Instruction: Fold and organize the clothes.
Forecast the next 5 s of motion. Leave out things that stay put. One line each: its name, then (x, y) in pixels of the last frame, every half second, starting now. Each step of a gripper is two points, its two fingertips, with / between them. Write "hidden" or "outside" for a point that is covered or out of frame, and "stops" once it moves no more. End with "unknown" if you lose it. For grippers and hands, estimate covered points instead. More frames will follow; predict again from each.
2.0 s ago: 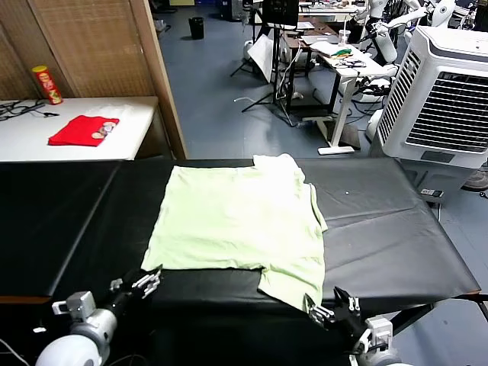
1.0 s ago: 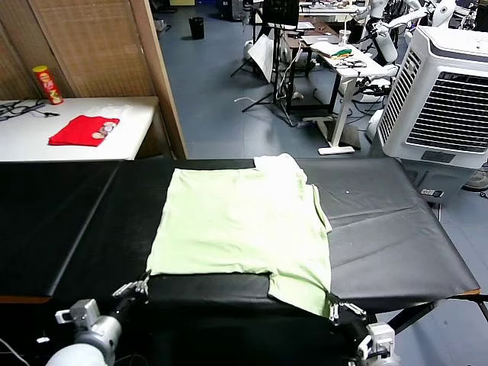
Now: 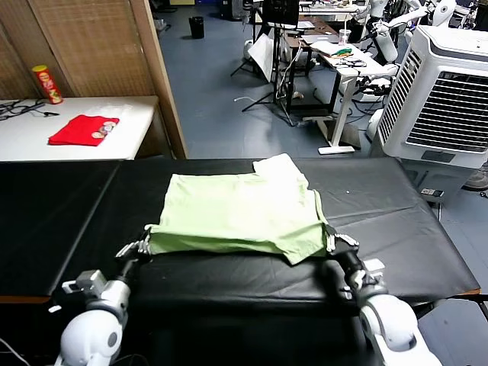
light green shirt: (246, 211) (242, 207) (242, 207) (242, 207) (242, 213) (241, 229) (239, 241) stops
robot's left gripper: (152, 228)/(154, 227) (151, 219)/(153, 219) (143, 232)/(167, 230) (150, 247)/(171, 244) (154, 249)/(156, 249) (147, 268)/(149, 268) (133, 293)/(151, 294) (127, 243)/(158, 244) (147, 205)/(172, 203) (154, 199)/(177, 197) (164, 201)/(170, 200)
robot's right gripper: (321, 216)/(319, 216) (313, 206)/(309, 207) (329, 224)/(303, 232) (321, 238)/(309, 242) (322, 244)/(320, 245) (331, 268)/(328, 269) (335, 280)/(312, 288) (343, 210)/(314, 217) (320, 178)/(296, 182) (305, 182)/(284, 184) (291, 187)/(288, 188)

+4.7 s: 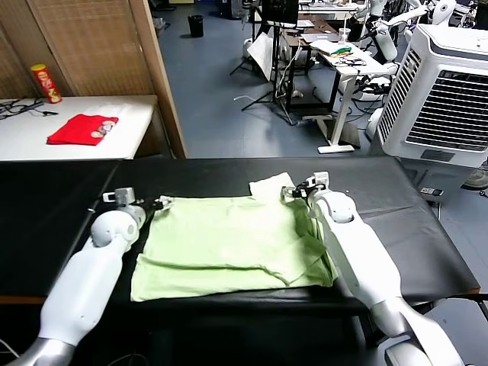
light green shirt: (237, 243) (237, 242) (235, 244) (233, 251) (233, 259) (233, 261) (233, 261) (231, 261) (227, 261) stops
robot's left gripper: (155, 200)/(175, 198) (165, 201)/(167, 200) (158, 197)/(161, 197) (149, 221)/(152, 222) (147, 248)/(150, 248) (137, 261)/(150, 262) (129, 243)/(157, 241) (142, 244)/(164, 242) (144, 239)/(146, 239) (132, 236)/(147, 237) (127, 263)/(155, 261)
robot's right gripper: (300, 185)/(284, 186) (290, 184)/(289, 184) (303, 183)/(301, 184) (315, 209)/(313, 210) (313, 234)/(311, 235) (328, 232)/(308, 238) (329, 207)/(304, 212) (312, 217)/(298, 219) (306, 224)/(304, 224) (322, 228)/(302, 230) (328, 224)/(301, 228)

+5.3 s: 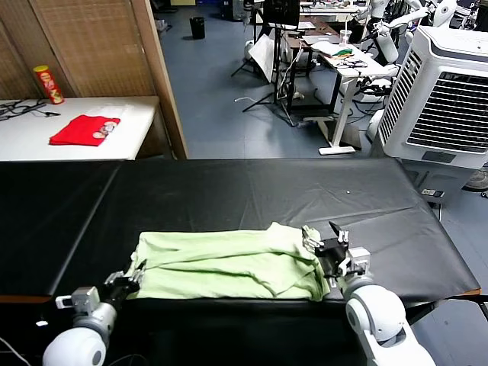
light green shirt: (226, 264) (207, 261) (172, 258) (201, 254) (208, 257) (208, 259) (208, 259) (210, 258) (203, 256) (164, 250) (118, 239)
robot's left gripper: (135, 265)/(151, 263) (121, 251)/(124, 251) (92, 244)/(96, 244) (196, 242)/(199, 241) (233, 244)/(236, 243) (210, 241)/(236, 236) (160, 244)/(188, 240) (158, 254)/(180, 243) (171, 254)/(178, 249) (123, 239)/(126, 239) (67, 205)/(72, 205)
robot's right gripper: (329, 224)/(301, 228) (328, 221)/(301, 225) (327, 224)/(299, 228) (337, 232)/(308, 235) (330, 234)/(302, 238) (289, 230)/(263, 239) (271, 236)/(246, 251) (276, 225)/(248, 236) (280, 226)/(251, 237) (292, 230)/(263, 240) (294, 233)/(265, 242)

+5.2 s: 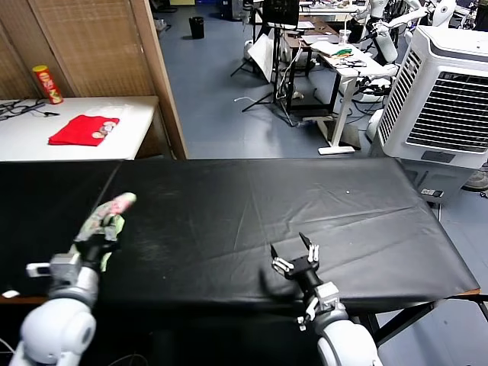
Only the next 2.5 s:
light green shirt: (100, 234) (141, 243) (171, 253) (172, 253) (206, 248) (227, 246)
robot's left gripper: (103, 214)/(107, 214) (180, 231)/(183, 231) (212, 237)/(240, 243) (187, 238)/(219, 243) (176, 243)/(208, 246) (156, 246)/(188, 246)
robot's right gripper: (298, 234)/(269, 243) (300, 237)/(271, 246) (269, 249)/(243, 258) (227, 258)/(209, 266) (246, 253)/(243, 254) (306, 240)/(280, 249)

